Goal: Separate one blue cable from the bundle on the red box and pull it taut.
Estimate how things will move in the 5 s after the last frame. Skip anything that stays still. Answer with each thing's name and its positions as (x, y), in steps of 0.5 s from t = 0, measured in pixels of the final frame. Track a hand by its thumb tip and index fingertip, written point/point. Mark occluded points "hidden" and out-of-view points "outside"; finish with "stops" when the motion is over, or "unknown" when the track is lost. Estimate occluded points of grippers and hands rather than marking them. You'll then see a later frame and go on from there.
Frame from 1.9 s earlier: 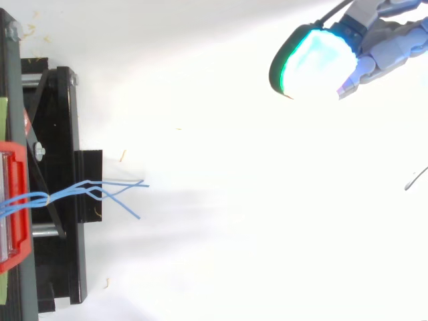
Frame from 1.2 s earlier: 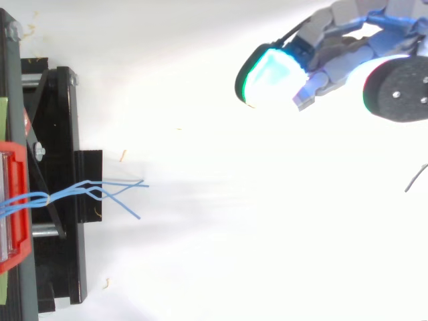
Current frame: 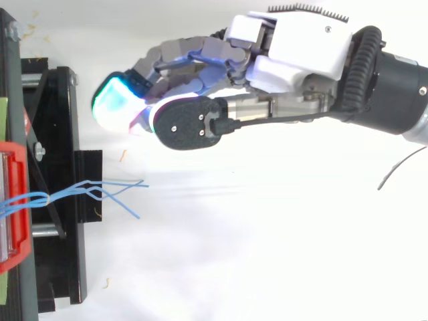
blue cable: (74, 193) (74, 193) (74, 193) (73, 205) (71, 221) (72, 224) (77, 235) (81, 247) (82, 254) (72, 246) (60, 254)
bundle of blue cables: (71, 196) (71, 196) (71, 196) (71, 208) (70, 225) (70, 227) (72, 239) (75, 251) (76, 258) (67, 250) (55, 258)
five-fingered robot hand: (150, 124)/(112, 124) (109, 149)/(73, 142) (94, 182)/(61, 165) (95, 213)/(64, 193) (90, 238)/(66, 213) (86, 239)/(68, 216) (83, 257)/(64, 228) (81, 275)/(62, 240) (84, 280)/(65, 246) (94, 254)/(68, 234) (84, 263)/(43, 246)

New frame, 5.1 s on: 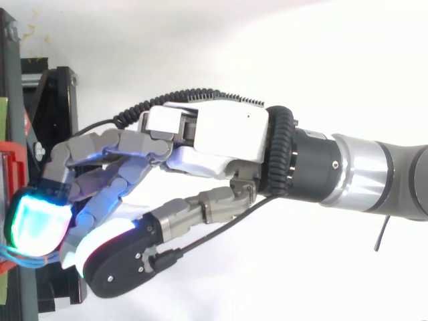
blue cable: (57, 257) (67, 239) (68, 246) (70, 254) (73, 269) (79, 272) (83, 273) (87, 282) (88, 285) (93, 288) (89, 287)
bundle of blue cables: (52, 261) (57, 252) (57, 255) (57, 260) (58, 270) (65, 272) (72, 274) (76, 282) (78, 287) stops
five-fingered robot hand: (82, 266)/(36, 249) (112, 229)/(69, 207) (94, 233)/(60, 222) (80, 242)/(53, 238) (82, 266)/(53, 259) (83, 275)/(58, 262) (85, 284)/(64, 264) (84, 299)/(60, 270) (71, 307)/(55, 281) (69, 311)/(59, 283) (76, 304)/(69, 279)

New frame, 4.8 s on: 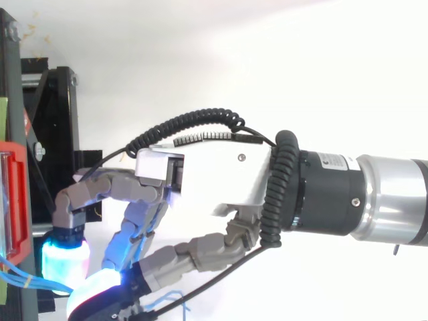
blue cable: (94, 294) (83, 275) (70, 278) (64, 281) (71, 260) (73, 270) (76, 280) (79, 288) (82, 295) (89, 301) (97, 300)
bundle of blue cables: (82, 295) (72, 278) (60, 279) (53, 283) (57, 266) (58, 274) (59, 283) (60, 288) (64, 293) (71, 299) (76, 299)
five-fingered robot hand: (71, 317)/(64, 289) (84, 284)/(77, 264) (81, 278)/(69, 262) (70, 277)/(50, 260) (79, 249)/(55, 232) (74, 262)/(51, 243) (70, 274)/(46, 254) (66, 291)/(45, 263) (66, 307)/(47, 269) (70, 317)/(51, 274) (76, 320)/(60, 281)

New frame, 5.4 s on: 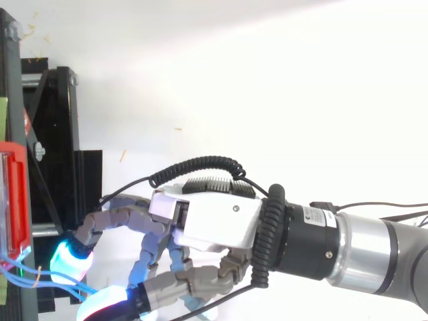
blue cable: (100, 295) (87, 267) (89, 268) (89, 266) (89, 264) (94, 267) (104, 257) (127, 245) (128, 226) (128, 198) (129, 177)
bundle of blue cables: (79, 298) (84, 289) (88, 286) (89, 284) (89, 283) (92, 283) (90, 275) (90, 265) (90, 253) (87, 230) (85, 215)
five-fingered robot hand: (80, 320)/(67, 280) (83, 320)/(71, 284) (85, 320)/(73, 288) (76, 313)/(68, 291) (68, 304)/(63, 295) (74, 304)/(70, 298) (96, 297)/(89, 293) (111, 285)/(104, 280) (102, 251)/(111, 253) (114, 227)/(119, 225) (125, 202)/(128, 197)

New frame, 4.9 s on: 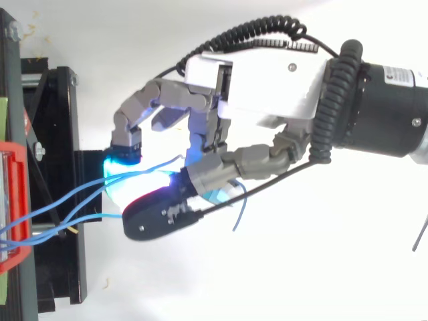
blue cable: (127, 175) (137, 183) (146, 192) (144, 199) (146, 220) (147, 234) (147, 236) (146, 248) (143, 253) (138, 254) (133, 255)
bundle of blue cables: (86, 211) (80, 227) (62, 265) (64, 256) (61, 258) stops
five-fingered robot hand: (124, 209)/(126, 202) (129, 175)/(138, 176) (138, 182)/(138, 176) (131, 207)/(131, 196) (133, 235)/(129, 219) (138, 253)/(130, 238) (139, 254)/(133, 242) (134, 267)/(129, 253) (137, 273)/(132, 259) (144, 274)/(140, 261) (151, 275)/(149, 262)

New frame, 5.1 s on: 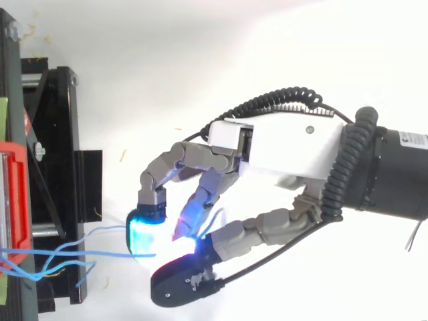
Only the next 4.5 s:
blue cable: (132, 255) (131, 259) (131, 249) (133, 243) stops
five-fingered robot hand: (152, 275)/(150, 263) (165, 281)/(153, 267) (170, 266)/(160, 257) (178, 252)/(167, 248) stops

